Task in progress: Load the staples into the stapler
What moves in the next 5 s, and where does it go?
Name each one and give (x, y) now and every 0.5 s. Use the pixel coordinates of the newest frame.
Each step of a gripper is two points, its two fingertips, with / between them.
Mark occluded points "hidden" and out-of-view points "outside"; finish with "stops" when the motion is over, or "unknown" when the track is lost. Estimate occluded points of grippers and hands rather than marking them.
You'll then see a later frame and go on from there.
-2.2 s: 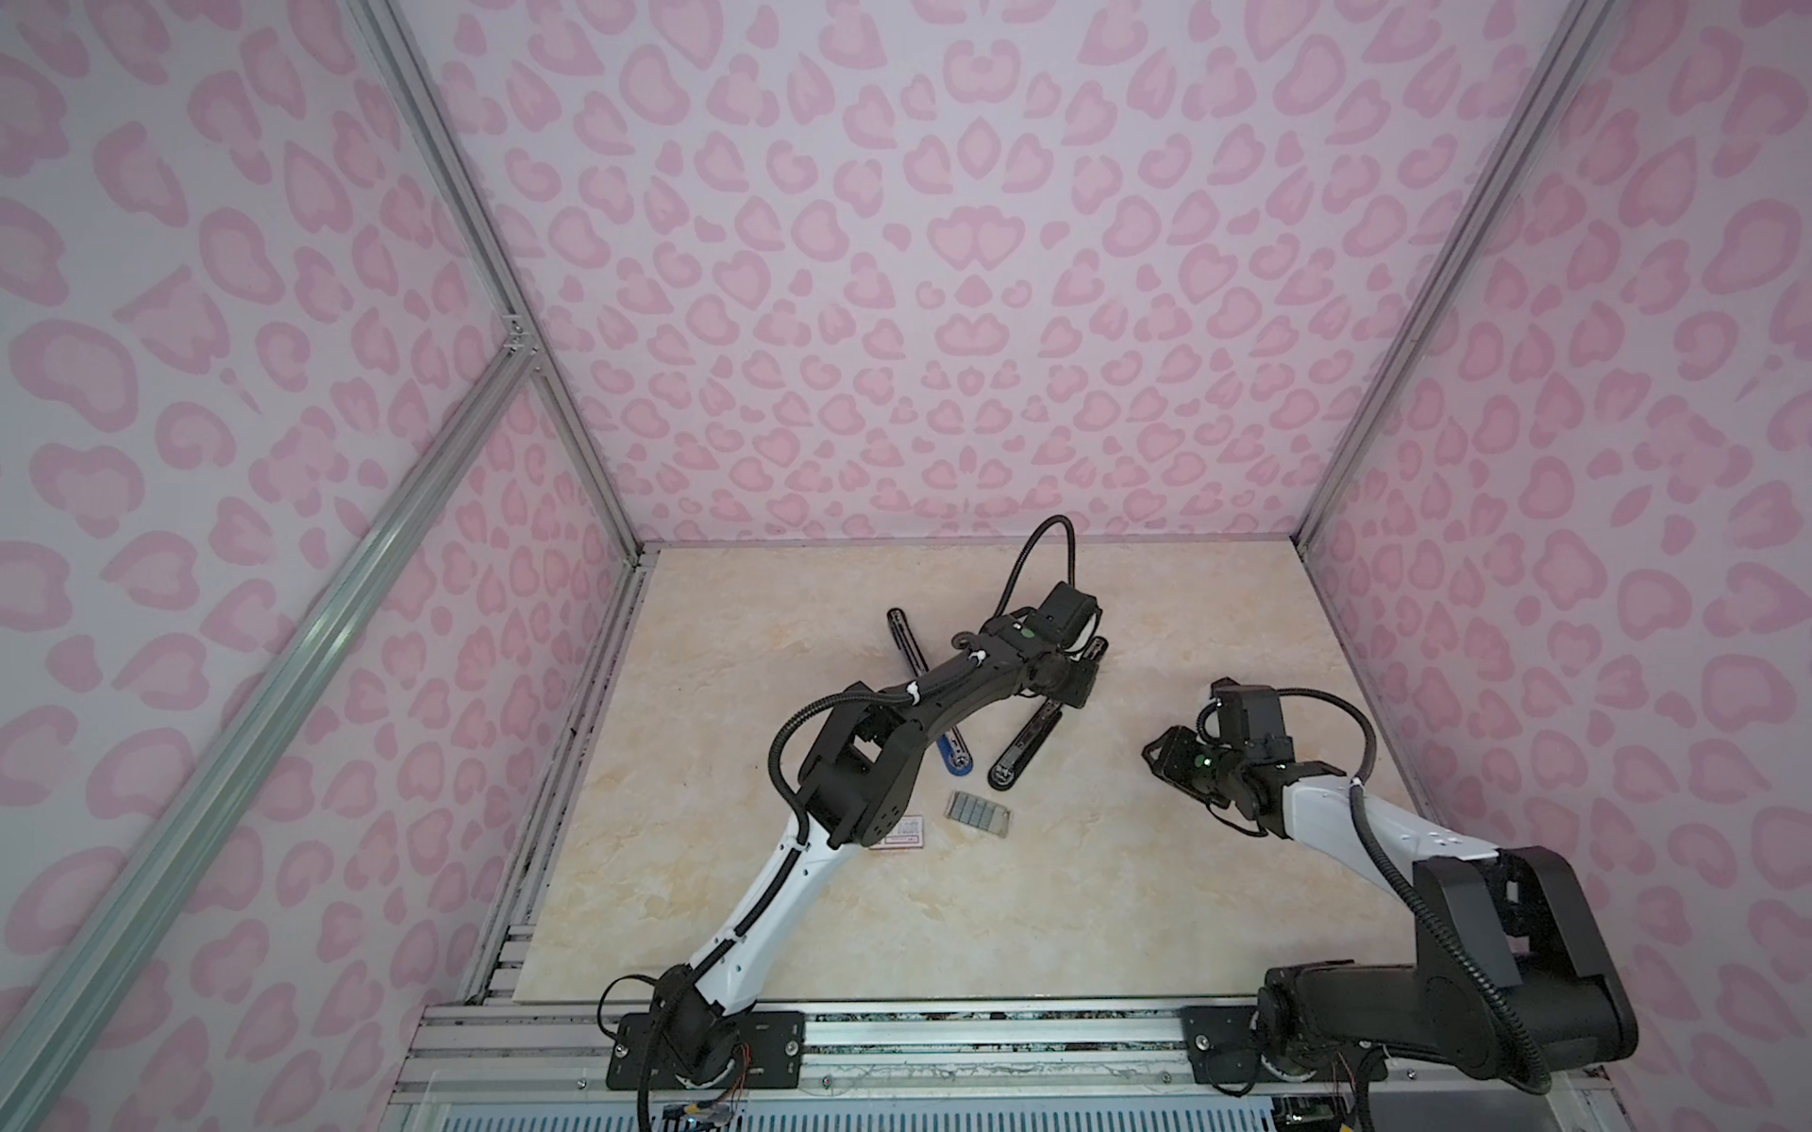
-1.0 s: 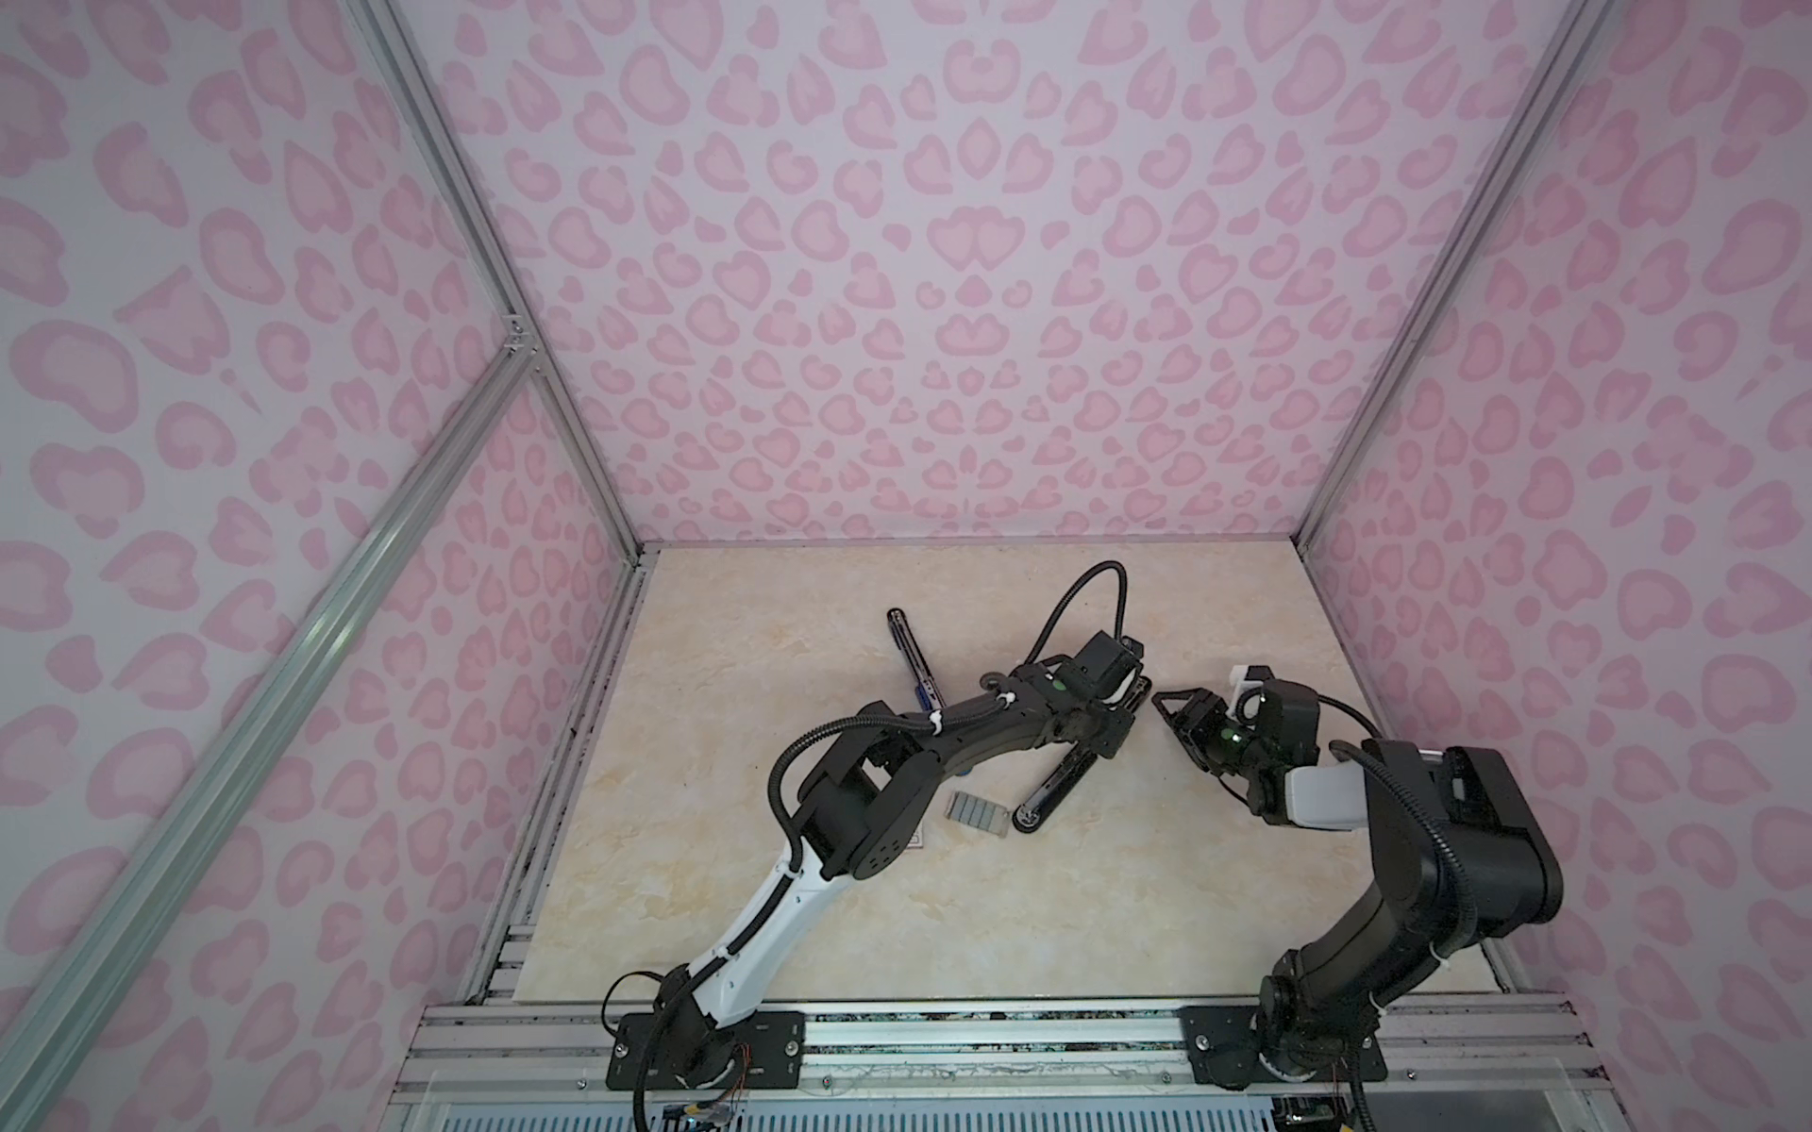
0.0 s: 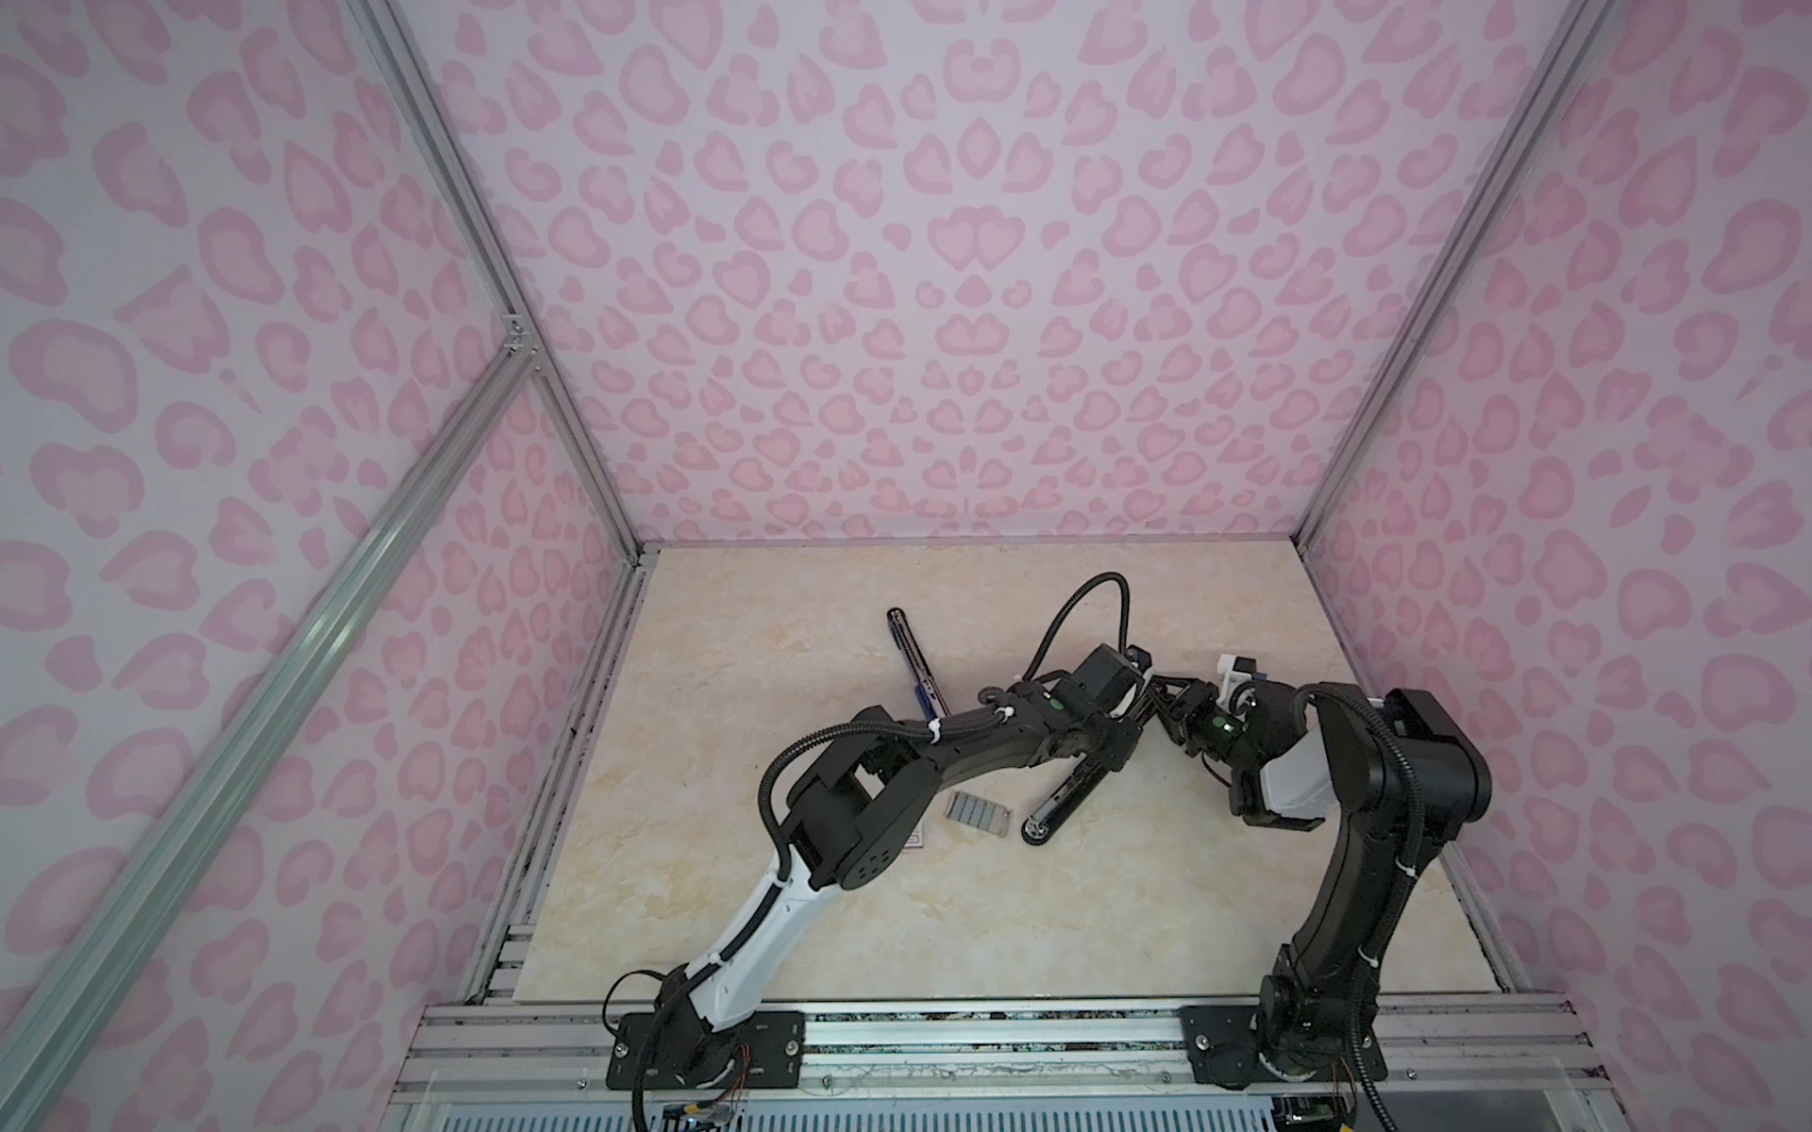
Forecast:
robot's left gripper: (1118, 731)/(1133, 740) (1085, 719)/(1112, 737) (998, 806)/(1024, 825) (1008, 828)/(1029, 843) (1014, 823)/(1029, 834) (1020, 820)/(1028, 826) (1031, 806)/(1039, 812) (1032, 802)/(1040, 809) (1034, 790)/(1043, 796) stops
robot's right gripper: (1145, 679)/(1147, 691) (1145, 679)/(1148, 691) (1133, 680)/(1137, 691) (1129, 682)/(1134, 693) (1129, 682)/(1134, 692) (1132, 678)/(1137, 687) (1123, 664)/(1137, 669) (1094, 672)/(1113, 673) (1081, 681)/(1101, 679) (1068, 690)/(1089, 686) (1056, 705)/(1078, 697)

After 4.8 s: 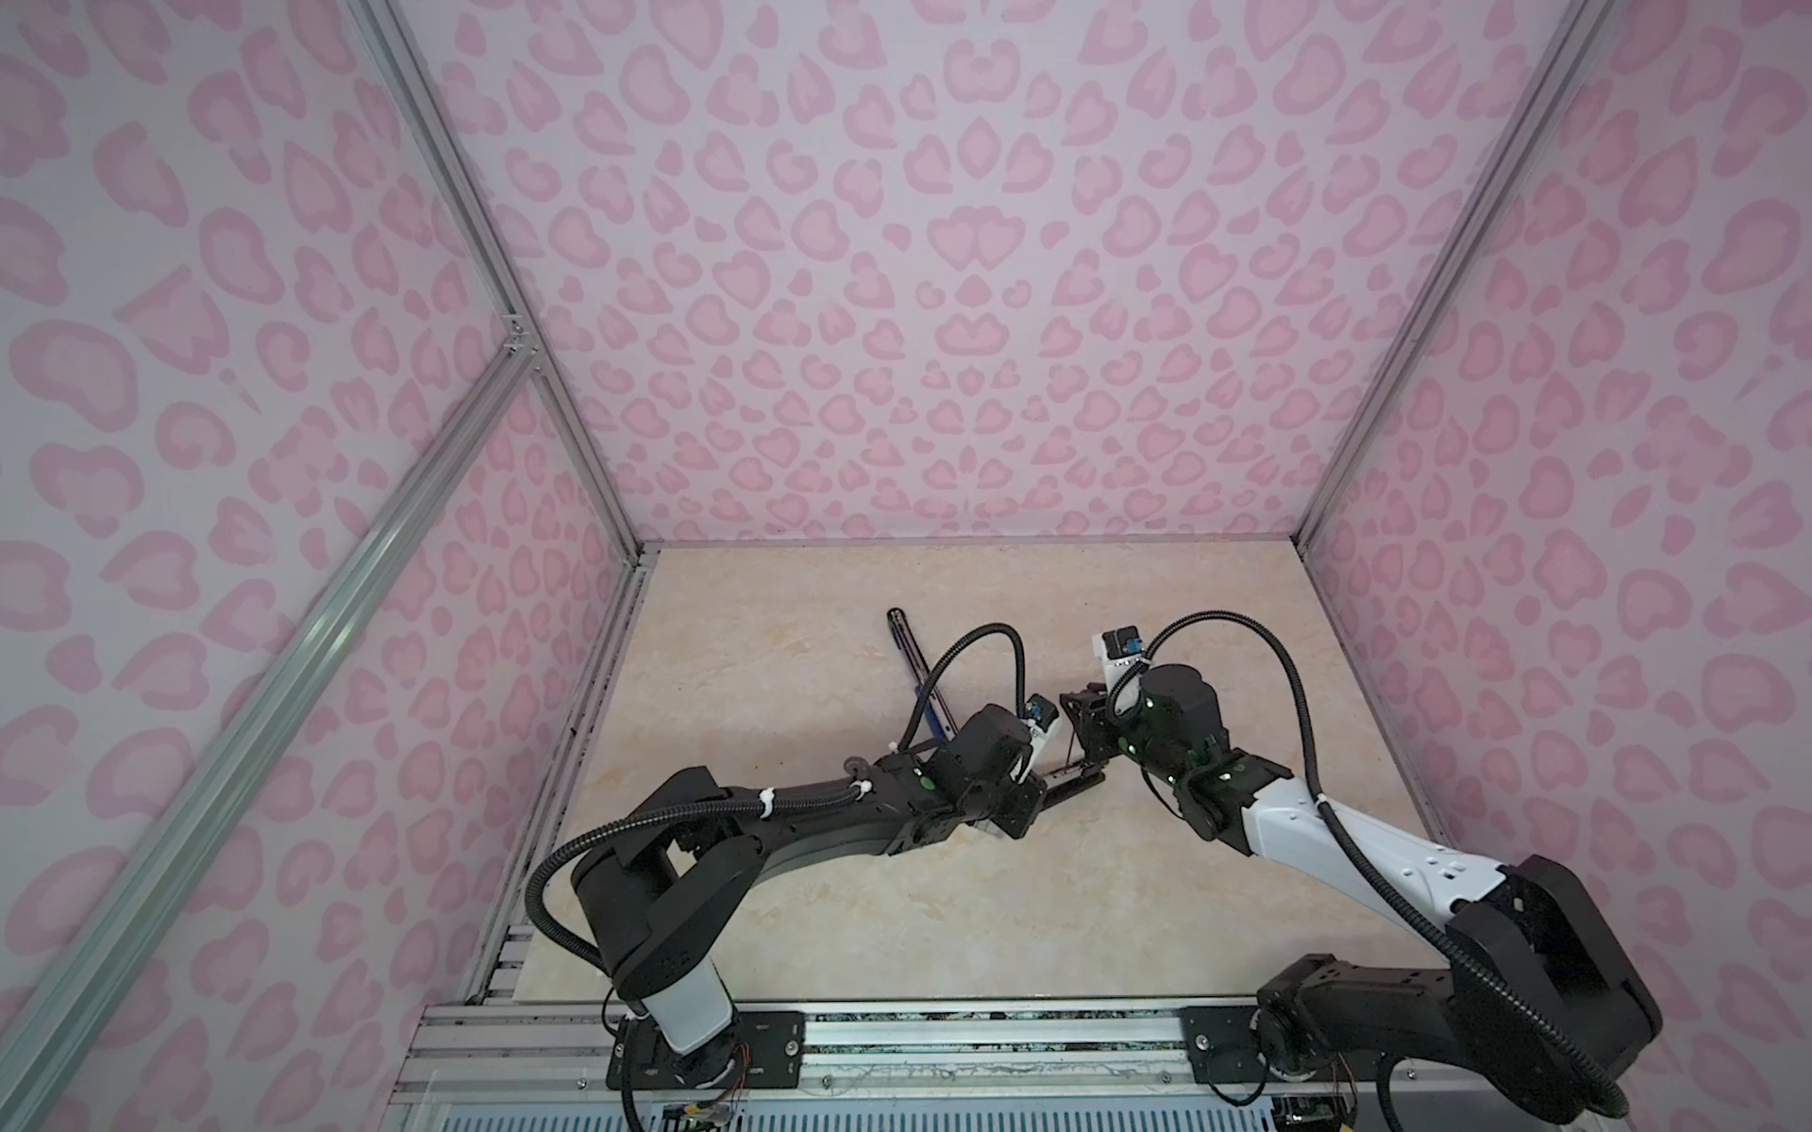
robot's left gripper: (1036, 782)/(1044, 789) (1039, 773)/(1048, 780) (1045, 766)/(1053, 773) (1045, 765)/(1054, 771) (1045, 764)/(1054, 770) (1035, 755)/(1044, 761) (1008, 767)/(1032, 783) (1020, 725)/(1062, 749) (1028, 732)/(1064, 754) (1033, 750)/(1048, 760) (1035, 748)/(1051, 758)
robot's right gripper: (1060, 700)/(1082, 694) (1049, 716)/(1070, 708) (1041, 729)/(1066, 719) (1051, 732)/(1082, 724) (1069, 727)/(1099, 722) (1105, 739)/(1135, 740) (1113, 741)/(1144, 744) (1099, 747)/(1127, 747) (1103, 765)/(1131, 765) stops

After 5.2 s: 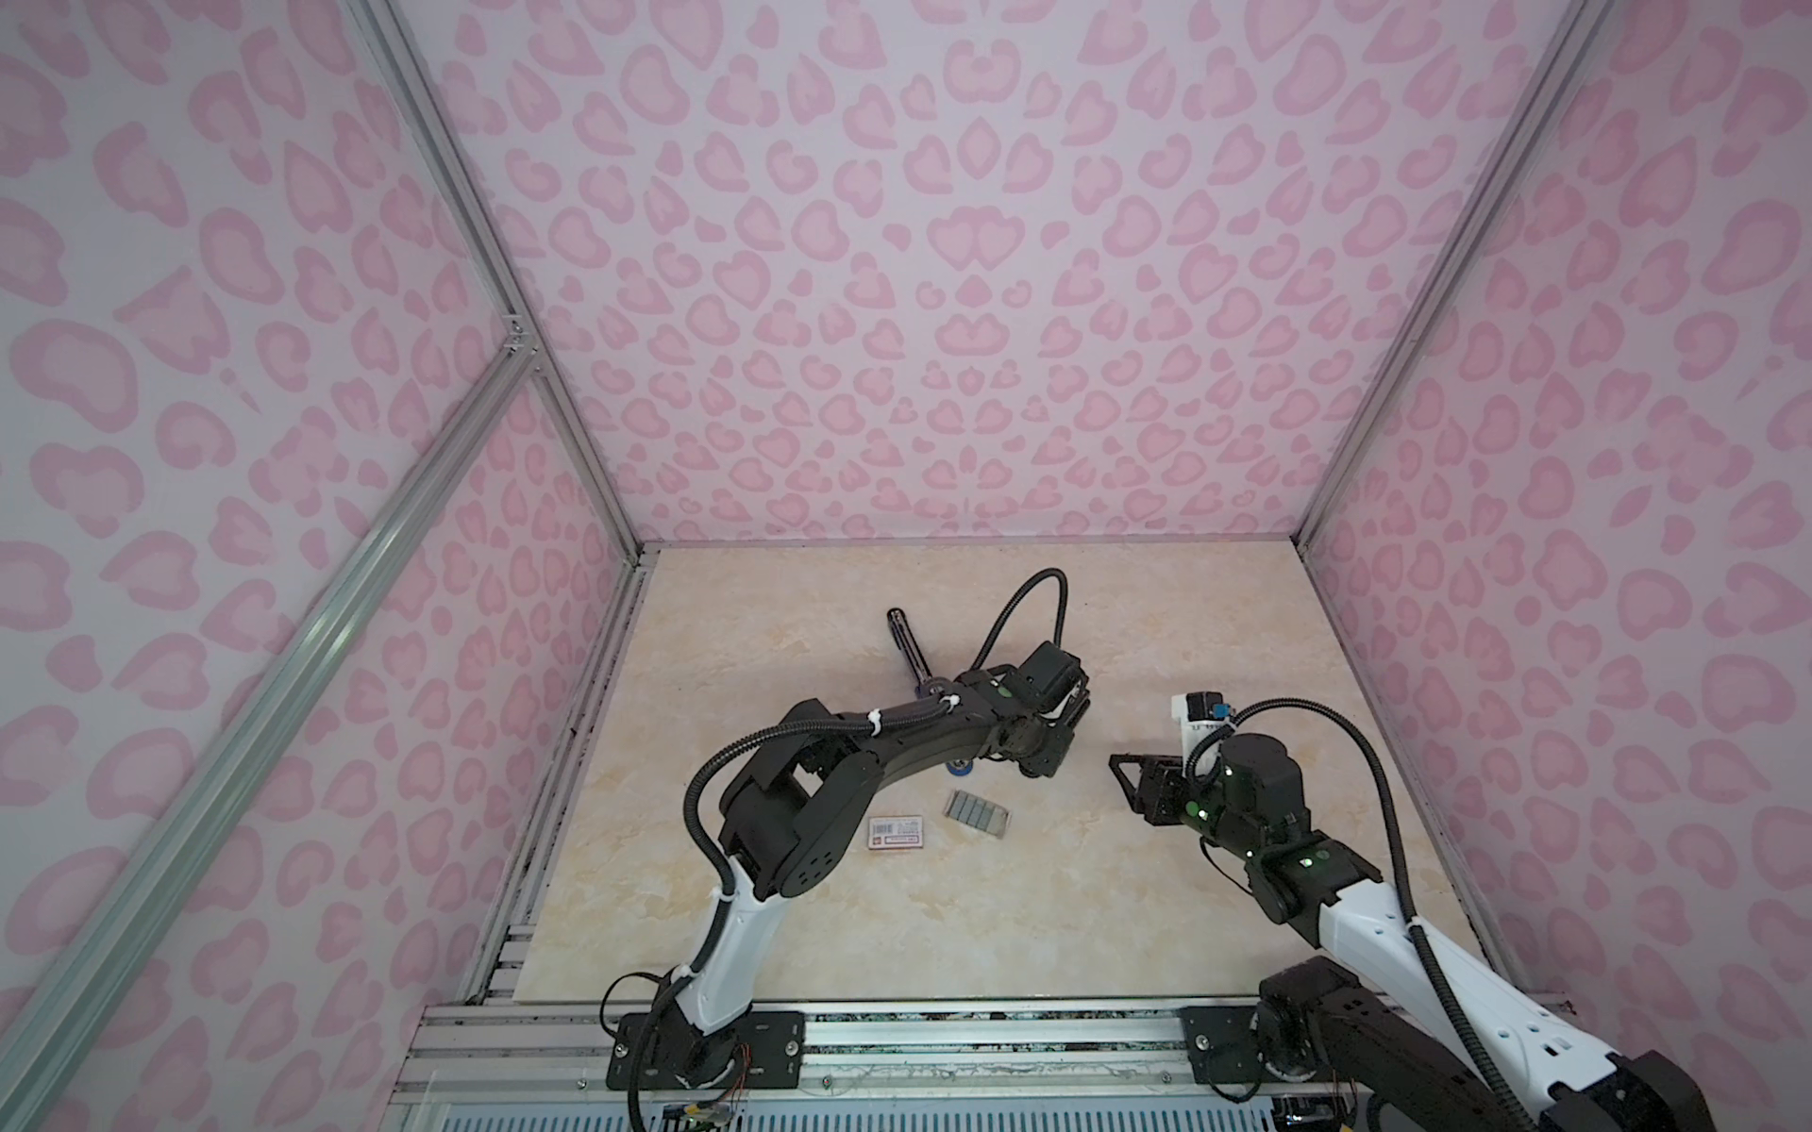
black stapler: (1053, 733) (1054, 691) (1065, 674) stops
robot's left gripper: (1034, 740)/(1050, 749) (1046, 689)/(1063, 695) (1041, 684)/(1074, 693) (988, 709)/(1022, 719) (951, 778)/(974, 784) (979, 801)/(996, 805) (985, 808)/(1002, 813) stops
robot's right gripper: (1112, 759)/(1140, 760) (1122, 766)/(1150, 767) (1131, 771)/(1161, 774) (1105, 764)/(1131, 763) (1060, 777)/(1083, 770) (1067, 778)/(1091, 773) (1076, 796)/(1101, 791) stops

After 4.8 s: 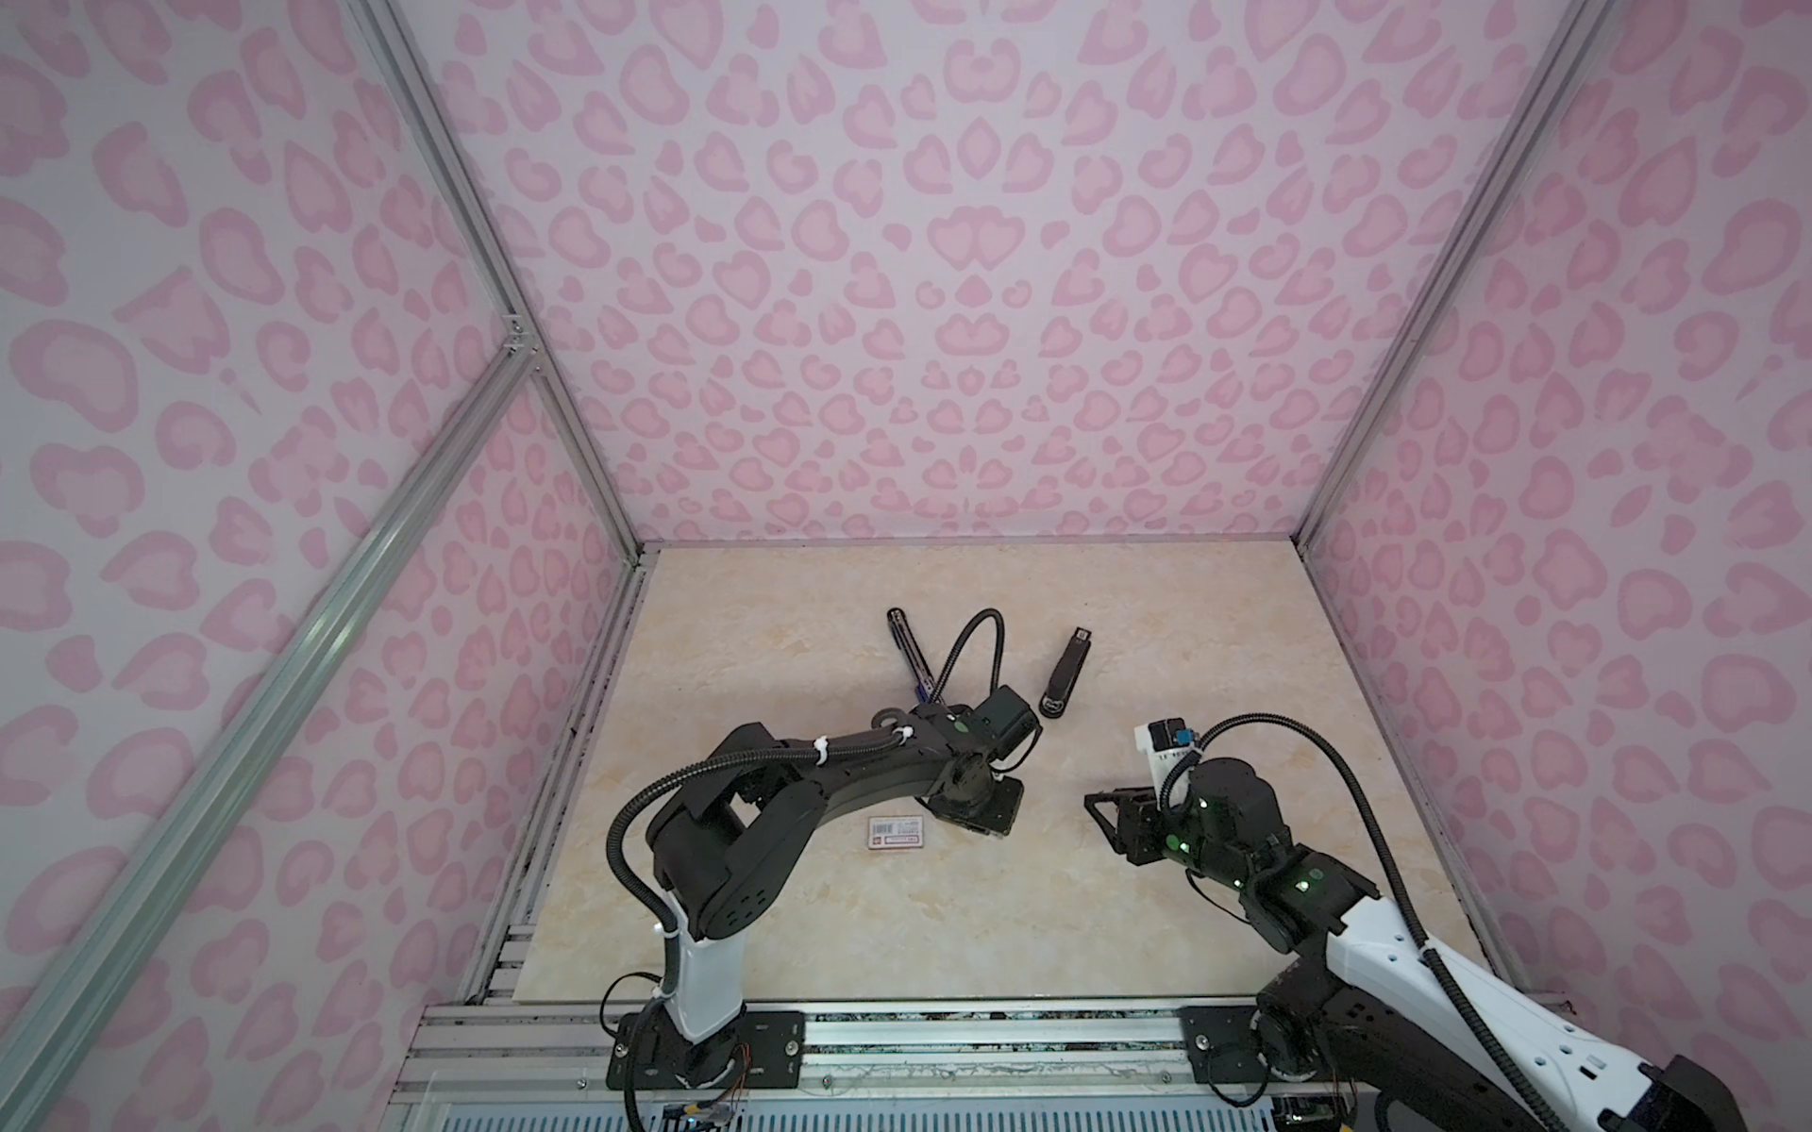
silver staple strip: hidden hidden (999, 747) (1016, 707) (1021, 700) stops
small staple fragment: hidden hidden (1002, 741) (1016, 699) (1021, 691) (1026, 683) stops
robot's left gripper: (992, 823)/(993, 823) (991, 793)/(992, 793) (993, 758)/(993, 758) (1015, 717)/(1015, 717) (1024, 695)/(1024, 695) (1029, 693)/(1029, 692) stops
robot's right gripper: (1085, 800)/(1111, 795) (1085, 766)/(1110, 764) (1069, 752)/(1091, 751) (1064, 730)/(1082, 732) (1062, 701)/(1076, 707) (1062, 674)/(1071, 679) (1052, 667)/(1061, 671) (1039, 674)/(1046, 676) (1035, 677)/(1041, 678) stops

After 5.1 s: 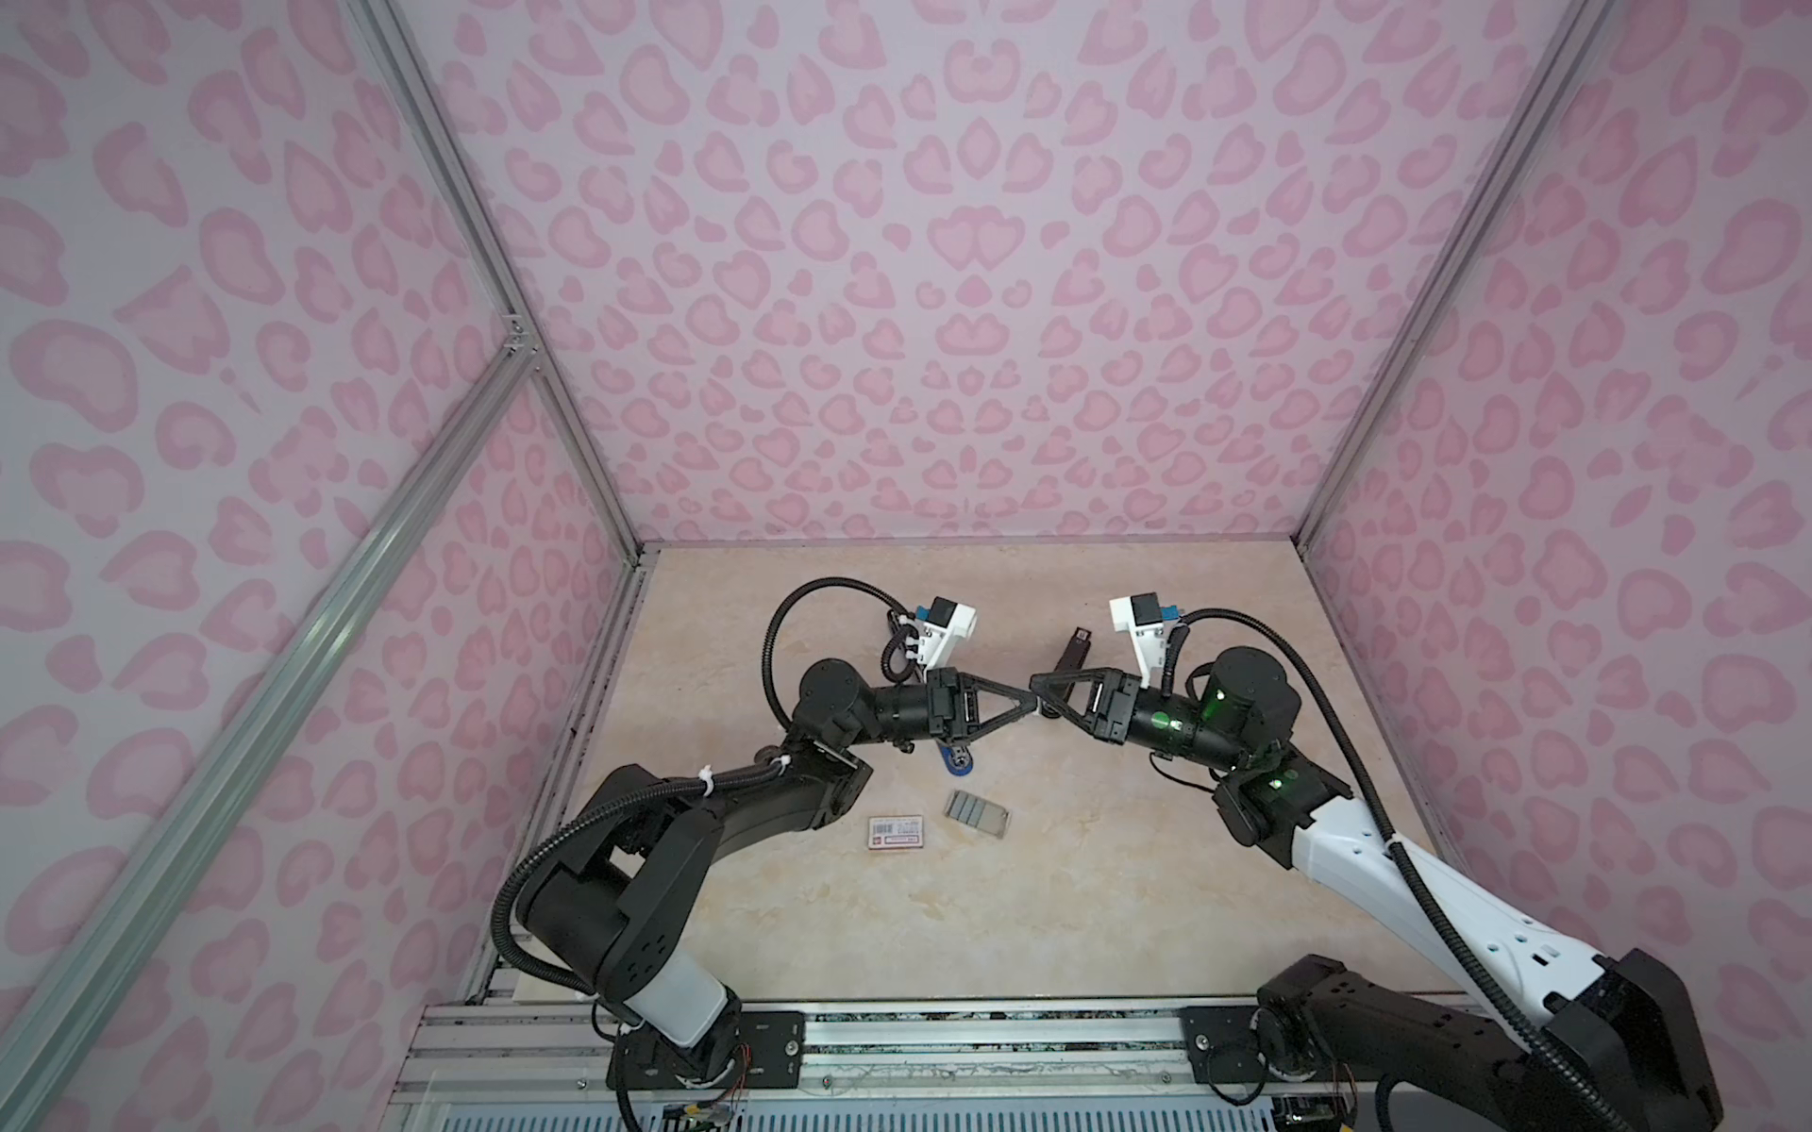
silver staple strip: (1033, 699) (1033, 708) (1040, 776) (1042, 792) stops
small staple fragment: (1033, 682) (1033, 682) (1038, 684) (1053, 702) hidden (1093, 826) stops
robot's left gripper: (1036, 705)/(1036, 705) (1036, 706)/(1036, 703) (1031, 706)/(1030, 701) (1004, 724)/(1008, 716) (959, 762)/(977, 755) (939, 796)/(962, 793) (974, 809)/(990, 811) (976, 814)/(991, 818) (976, 820)/(989, 824) (982, 824)/(983, 824) (992, 812)/(993, 813)
robot's right gripper: (1031, 681)/(1033, 682) (1031, 681)/(1033, 682) (1036, 682)/(1038, 682) (1070, 721)/(1074, 722) (1092, 788)/(1101, 789) (1062, 793)/(1078, 793) (1081, 790)/(1096, 790) (1095, 795)/(1111, 796) (1097, 796)/(1113, 797) (1100, 794)/(1116, 795) (1101, 775)/(1117, 777)

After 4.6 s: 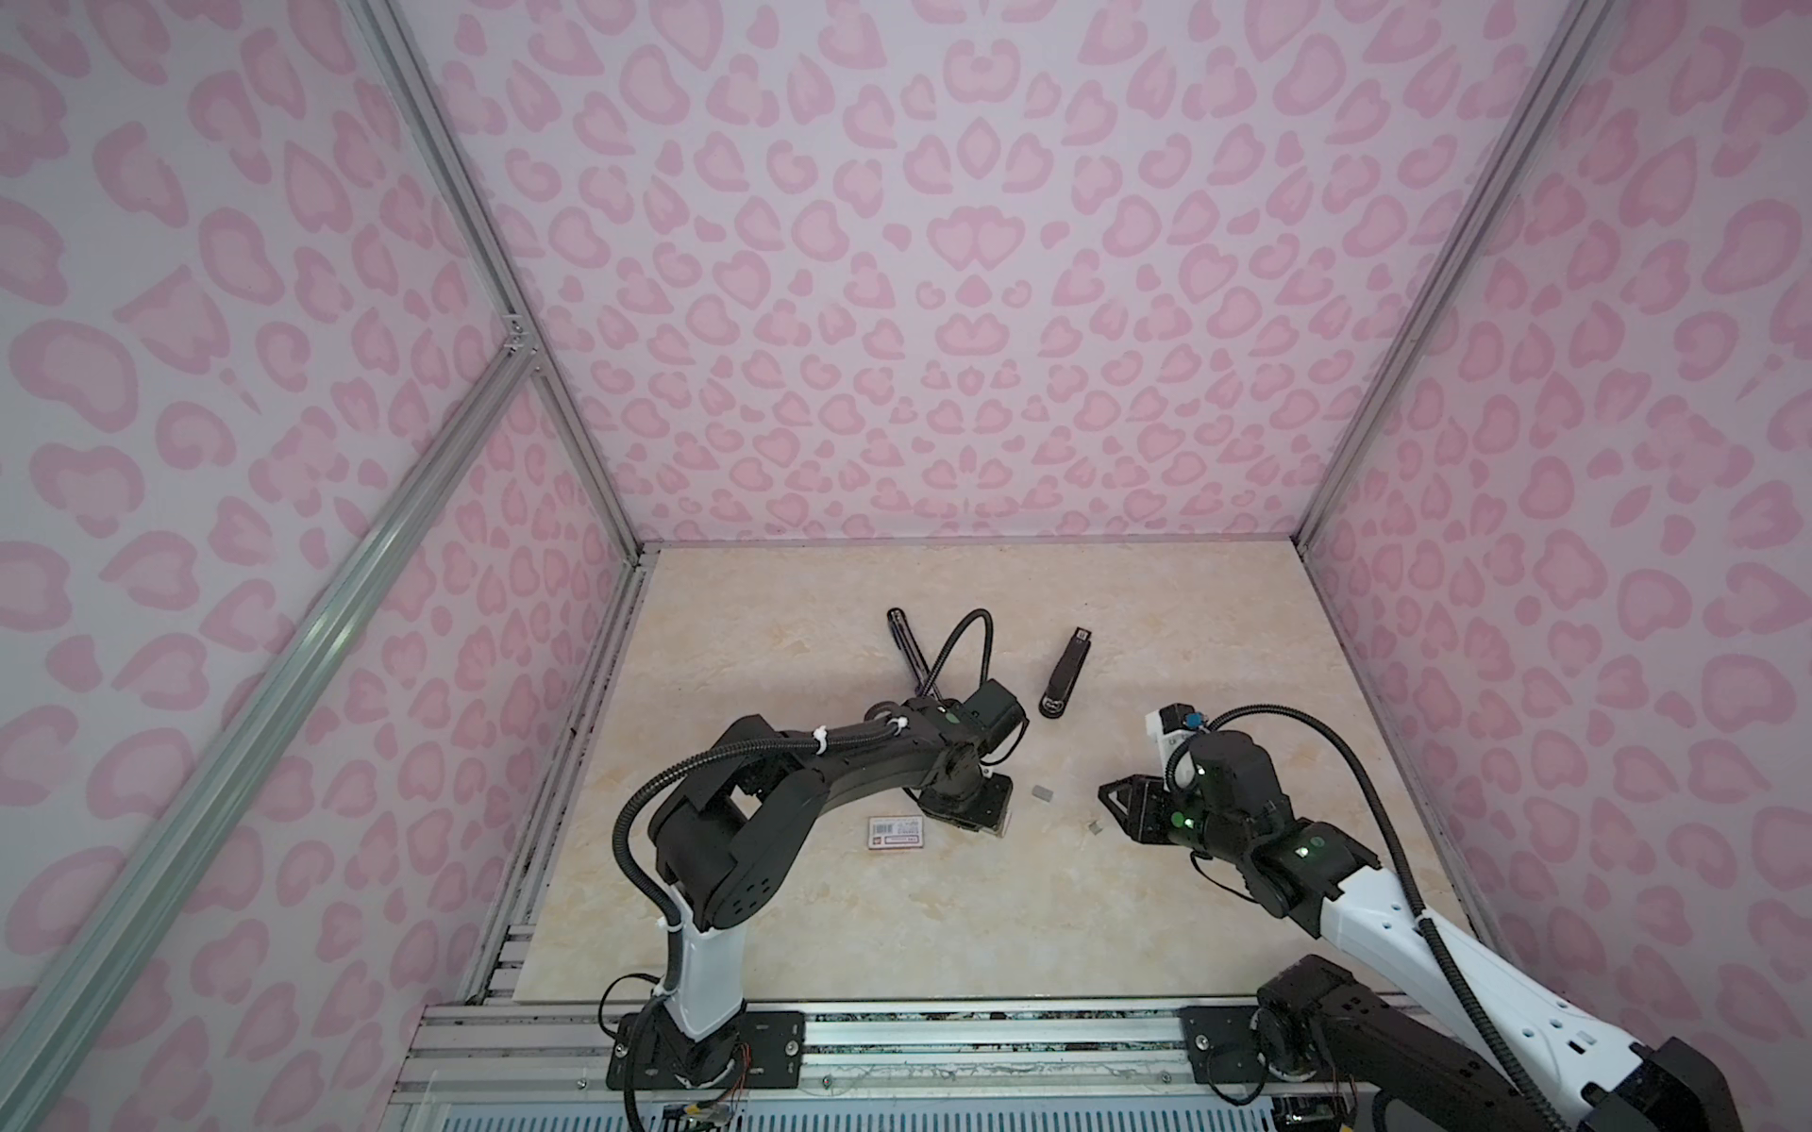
silver staple strip: hidden hidden (1026, 716) (1043, 699) (1053, 691) (1054, 692) (1055, 695) (1060, 689) (1058, 700) (1040, 744) (1008, 761)
robot's left gripper: (982, 824)/(983, 824) (996, 808)/(997, 808) (1025, 729)/(1026, 729) (1049, 704)/(1049, 704) (1053, 703)/(1053, 703) (1054, 702)/(1054, 702) (1053, 704)/(1053, 704) (1039, 701)/(1045, 703) (995, 698)/(1003, 697) (954, 705)/(969, 700) (932, 734)/(950, 725)
robot's right gripper: (1100, 792)/(1116, 794) (1100, 770)/(1117, 772) (1087, 701)/(1102, 706) (1078, 670)/(1080, 669) (1063, 670)/(1060, 667) (1055, 674)/(1053, 671) (1051, 674)/(1051, 673) (1054, 674)/(1053, 672) (1058, 674)/(1058, 673) (1052, 679)/(1054, 678) (1049, 699)/(1054, 699)

